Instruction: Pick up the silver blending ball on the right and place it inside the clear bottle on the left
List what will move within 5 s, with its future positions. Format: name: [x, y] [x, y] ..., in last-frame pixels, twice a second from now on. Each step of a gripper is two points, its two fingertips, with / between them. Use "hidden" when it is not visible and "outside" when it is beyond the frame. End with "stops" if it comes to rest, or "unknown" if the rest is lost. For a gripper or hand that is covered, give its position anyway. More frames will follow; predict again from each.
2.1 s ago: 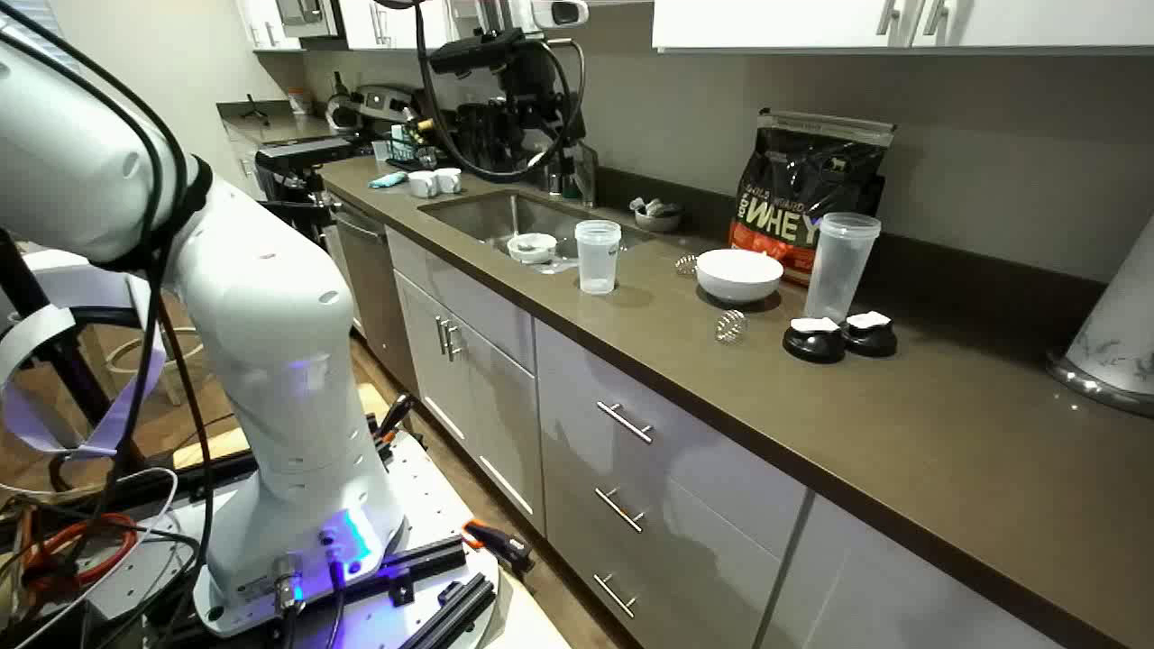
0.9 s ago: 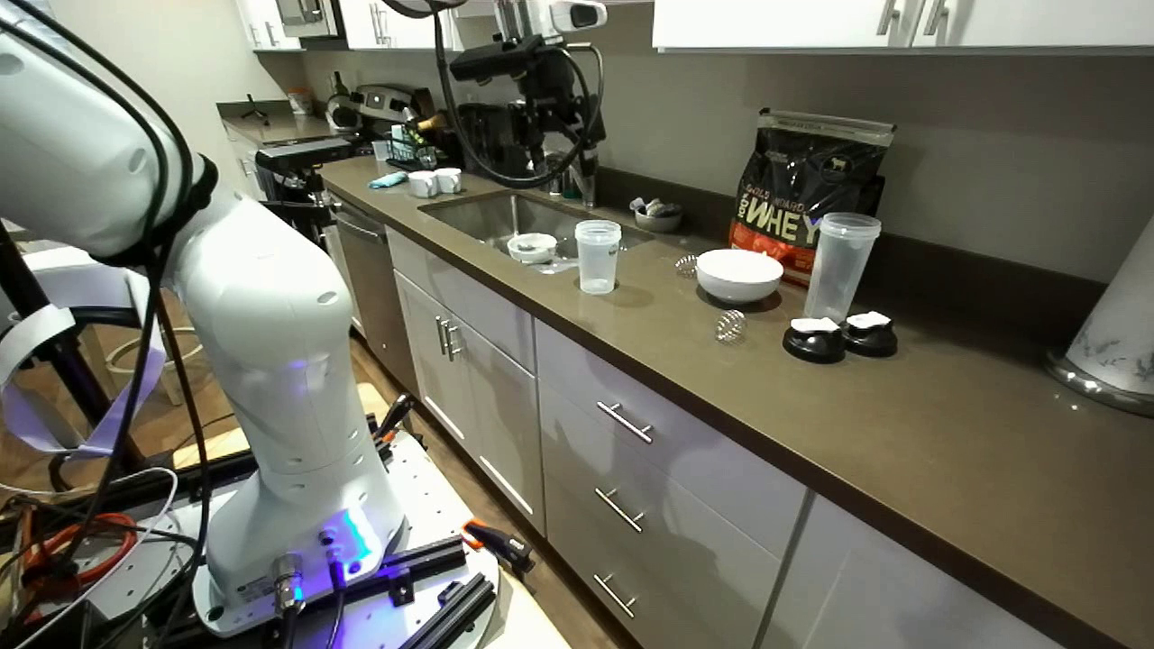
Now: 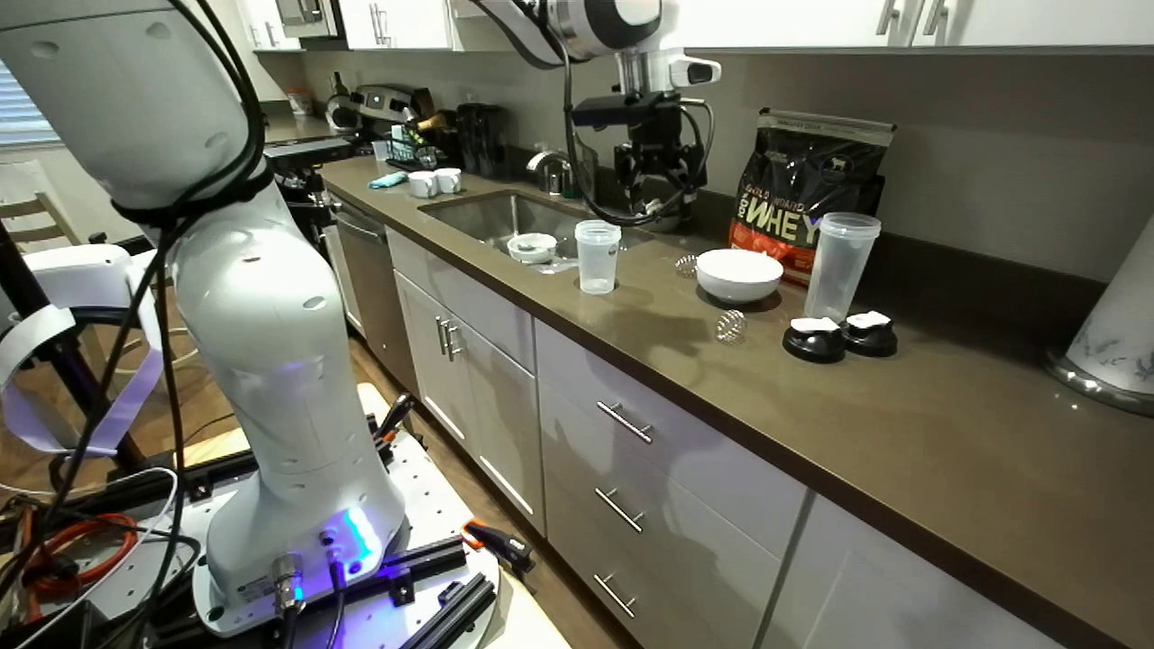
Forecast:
silver wire blending ball: [730, 326] [730, 326] [730, 326] [730, 326] [730, 326] [730, 326] [729, 326] [728, 326] [728, 324] [727, 321] [717, 297]
gripper: [685, 219]/[641, 214] [711, 237]/[667, 231] [708, 248]/[666, 241] [732, 276]/[690, 270] [762, 299]/[720, 291] [755, 322]/[716, 312] [750, 330]/[713, 318] [742, 335]/[714, 324] [737, 336]/[717, 328] [737, 334]/[716, 326] [734, 306]/[715, 300]

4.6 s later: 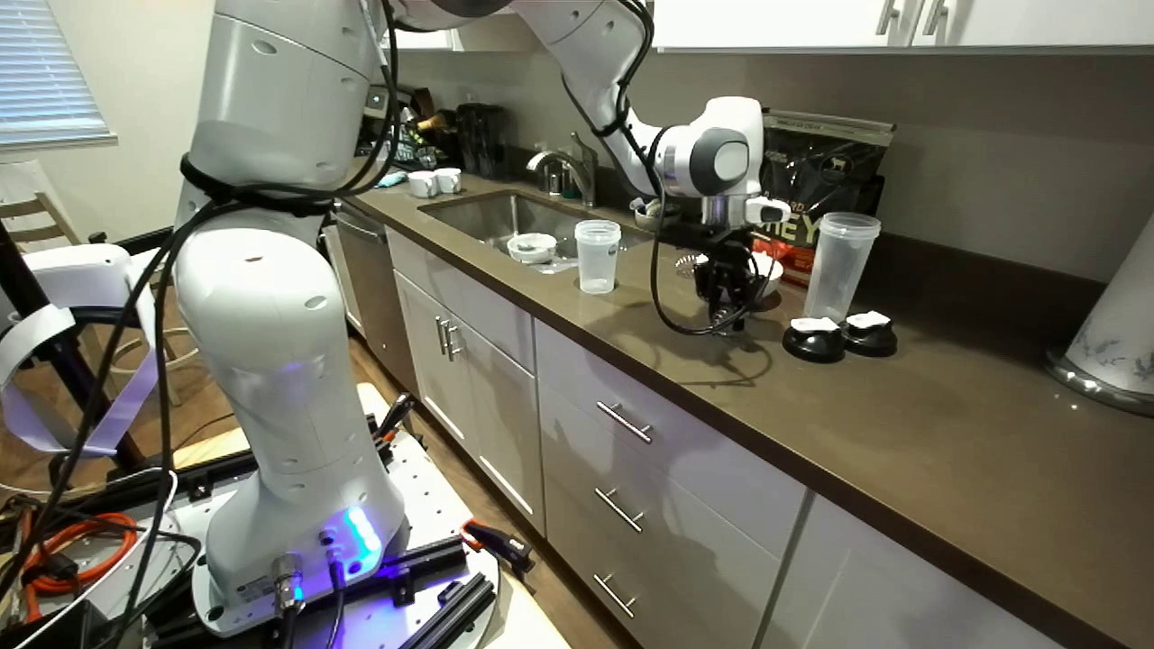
silver wire blending ball: [727, 321] [715, 291] [701, 260] [667, 227] [644, 211] [628, 236] [623, 296] [619, 301] [604, 306] [583, 308] [577, 306]
gripper: [737, 331]/[716, 323] [733, 300]/[713, 293] [712, 270]/[692, 264] [684, 241]/[660, 236] [658, 222]/[636, 220] [641, 210]/[615, 209] [624, 203]/[597, 202] [640, 212]/[605, 210] [658, 252]/[616, 246] [635, 279]/[596, 268] [585, 301]/[549, 283]

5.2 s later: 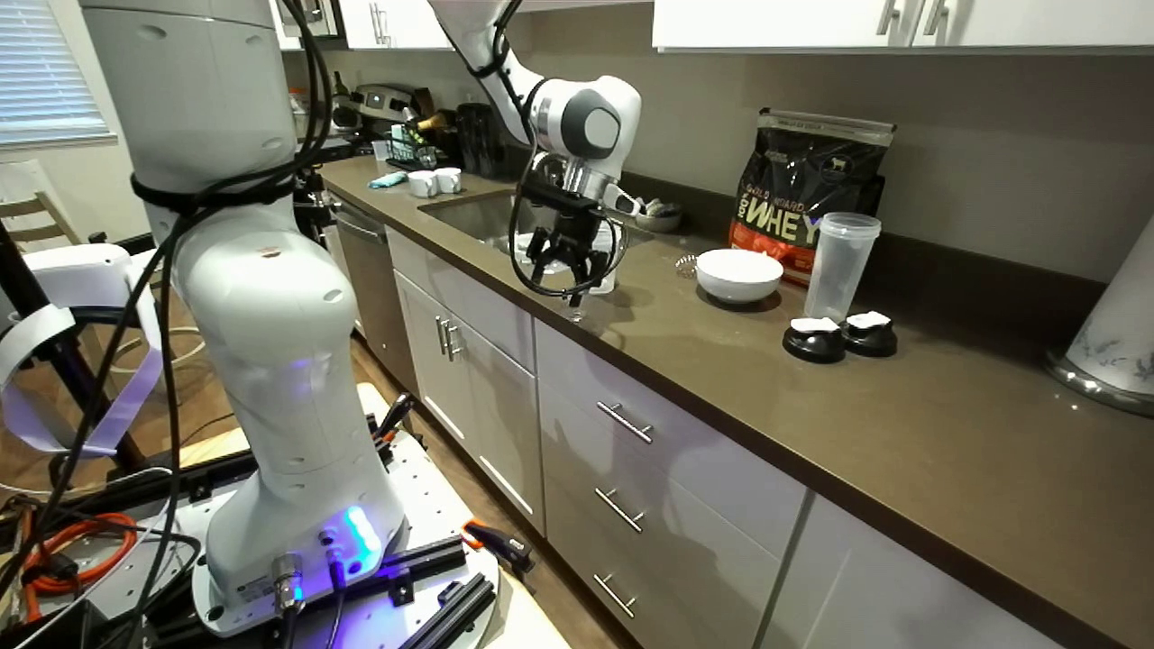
silver wire blending ball: [575, 306] [585, 308] [595, 308] [600, 306] [602, 306] [603, 309] [604, 311] [606, 312] [610, 310] [613, 309] [617, 303]
gripper: [572, 306]/[536, 288] [565, 313]/[528, 298] [584, 312]/[546, 301] [604, 309]/[565, 302] [617, 312]/[579, 304] [625, 317]/[592, 309] [627, 317]/[600, 310] [636, 316]/[600, 308] [634, 321]/[599, 313] [627, 323]/[605, 318] [625, 317]/[613, 314]

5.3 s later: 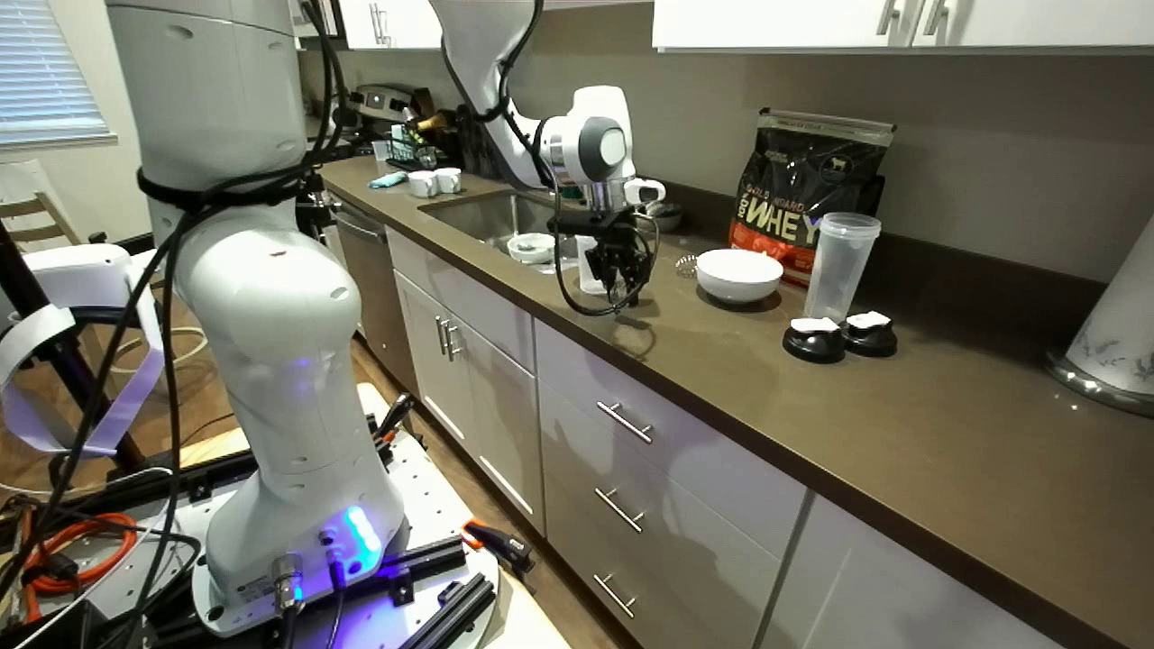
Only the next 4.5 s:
silver wire blending ball: [620, 294] [628, 274] [631, 245] [630, 221] [620, 208] [608, 203] [598, 201] [588, 199] [585, 210] [593, 242]
gripper: [633, 306]/[615, 302] [641, 288]/[622, 284] [649, 258]/[628, 256] [648, 235]/[627, 233] [638, 217]/[617, 216] [623, 213]/[602, 211] [618, 208]/[595, 207] [605, 207]/[582, 206] [602, 210]/[578, 209] [612, 211]/[584, 209]

